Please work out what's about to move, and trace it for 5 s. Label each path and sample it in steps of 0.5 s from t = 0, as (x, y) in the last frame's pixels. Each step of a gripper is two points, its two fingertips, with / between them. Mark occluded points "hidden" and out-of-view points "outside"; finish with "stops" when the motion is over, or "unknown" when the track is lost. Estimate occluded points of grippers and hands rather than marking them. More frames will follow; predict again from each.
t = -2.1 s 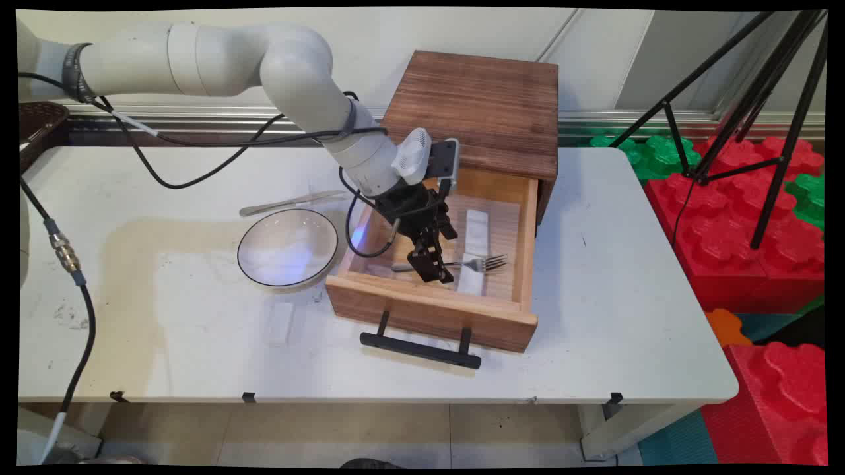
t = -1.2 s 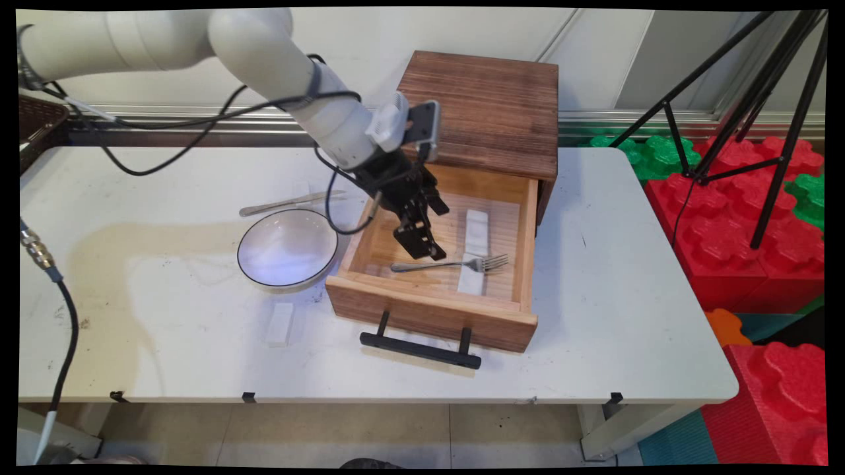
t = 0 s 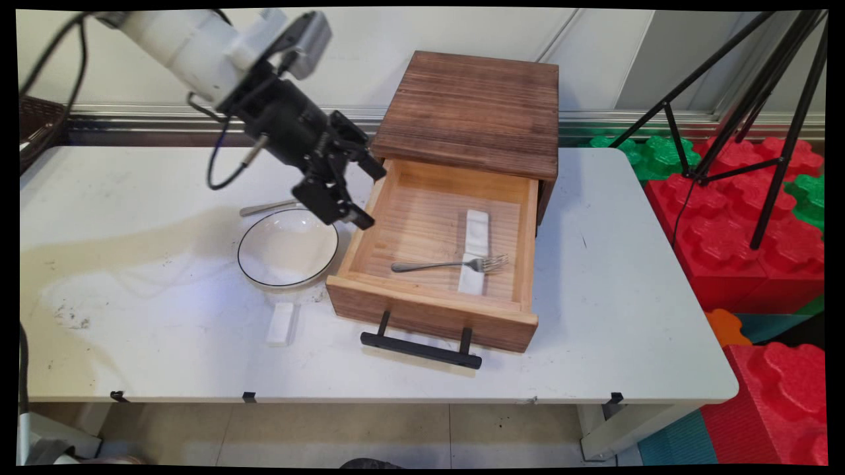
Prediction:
black robot gripper: (367, 224)/(382, 174) (334, 220)/(351, 169) (310, 217)/(330, 164) (295, 208)/(315, 157) (270, 196)/(284, 149) (249, 187)/(259, 143) (240, 187)/(247, 146) (243, 195)/(248, 156) (256, 201)/(258, 165) (271, 205)/(271, 171) (277, 207)/(277, 175)

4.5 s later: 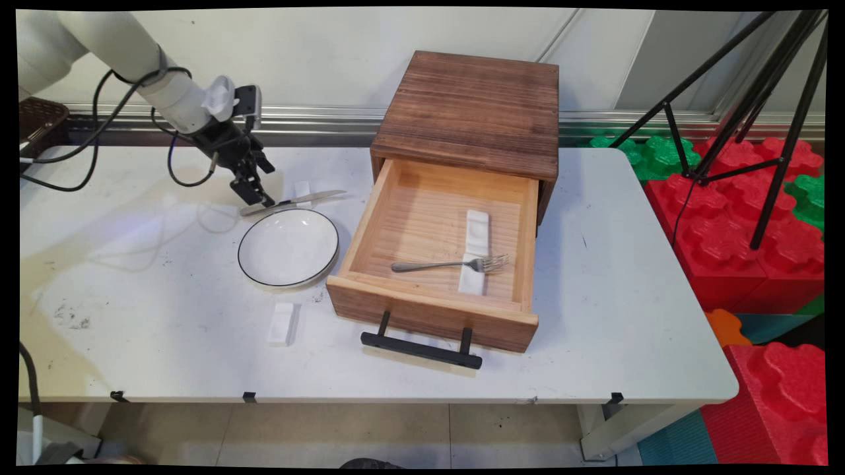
silver table knife: (292, 202) (292, 202) (291, 200) (291, 195) (288, 194) (284, 188) (284, 175) (291, 160) (300, 145) (335, 143) (373, 146)
black robot gripper: (271, 205)/(271, 170) (276, 207)/(276, 175) (281, 206)/(281, 181) (285, 200)/(283, 190) (282, 200)/(281, 191) (278, 195)/(278, 187) (279, 183)/(279, 175) (284, 168)/(284, 160) (291, 154)/(292, 146) (325, 153)/(326, 144) (362, 156)/(362, 147)

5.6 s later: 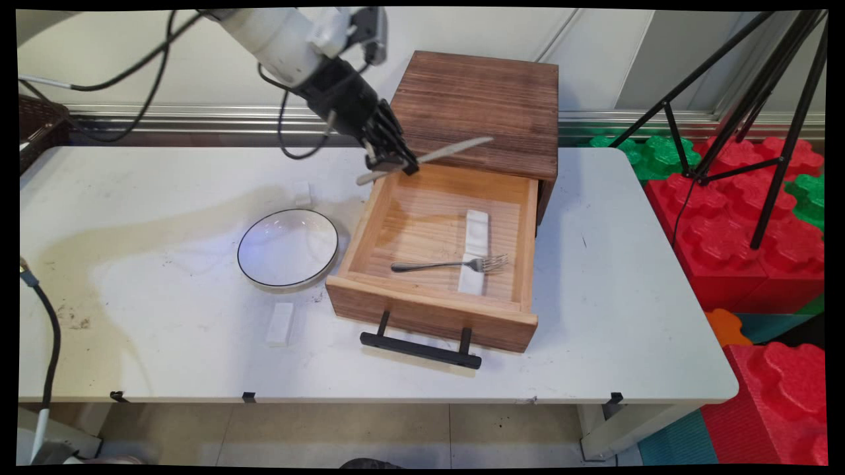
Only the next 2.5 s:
silver table knife: (424, 160) (446, 180) (459, 200) (463, 216) (463, 221) (456, 228)
black robot gripper: (412, 170)/(412, 162) (434, 189)/(434, 181) (449, 209)/(449, 200) (453, 223)/(453, 214) (455, 229)/(454, 221) (456, 236)/(455, 228)

